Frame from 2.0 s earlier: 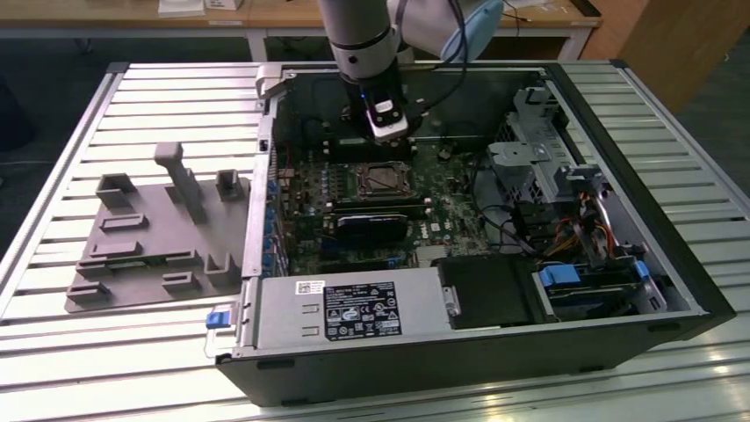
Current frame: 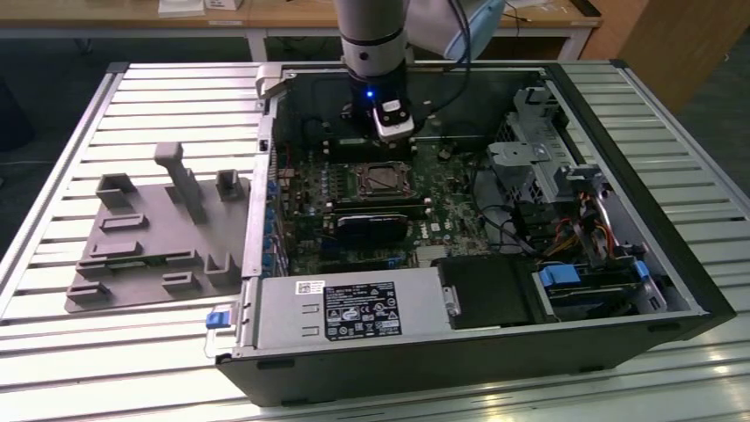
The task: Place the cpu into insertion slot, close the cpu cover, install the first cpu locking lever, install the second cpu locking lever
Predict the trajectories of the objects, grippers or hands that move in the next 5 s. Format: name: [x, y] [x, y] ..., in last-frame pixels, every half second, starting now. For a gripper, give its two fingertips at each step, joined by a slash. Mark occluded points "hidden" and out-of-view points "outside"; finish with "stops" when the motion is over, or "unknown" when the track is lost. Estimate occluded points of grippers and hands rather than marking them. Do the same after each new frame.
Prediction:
gripper: [387, 159]/[386, 159] [386, 163]/[385, 163] [386, 167]/[385, 167] [386, 171]/[385, 171] [386, 176]/[386, 176] [387, 180]/[386, 180] [386, 183]/[386, 183] [386, 183]/[386, 183] [387, 180]/[386, 180] [387, 174]/[387, 174] [388, 170]/[387, 170]

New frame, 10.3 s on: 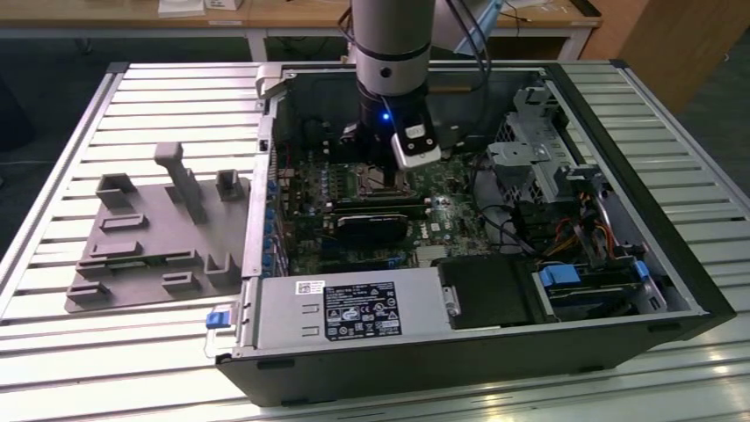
gripper: [390, 187]/[389, 187] [388, 187]/[387, 187] [385, 188]/[385, 188] [383, 190]/[383, 190] [383, 192]/[382, 192] [382, 192]/[381, 192] [380, 192]/[379, 192] [378, 194]/[378, 194] [375, 196]/[375, 196] stops

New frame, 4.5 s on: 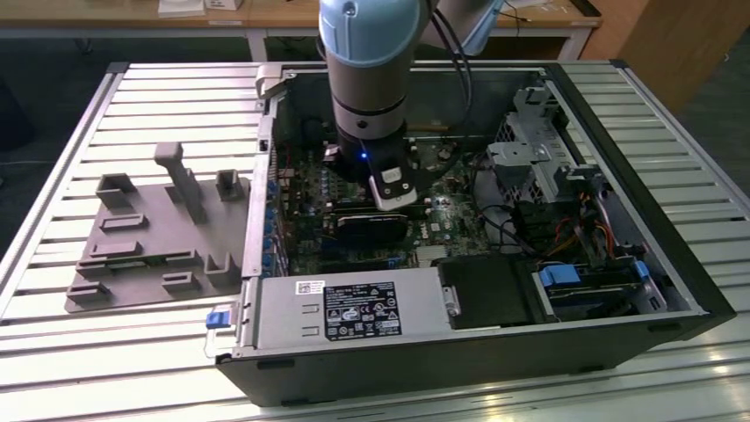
gripper: [372, 197]/[371, 197] [371, 200]/[371, 200] [367, 200]/[366, 200] [363, 200]/[363, 200] [363, 199]/[363, 199] [361, 199]/[360, 199] [359, 199]/[359, 199] stops

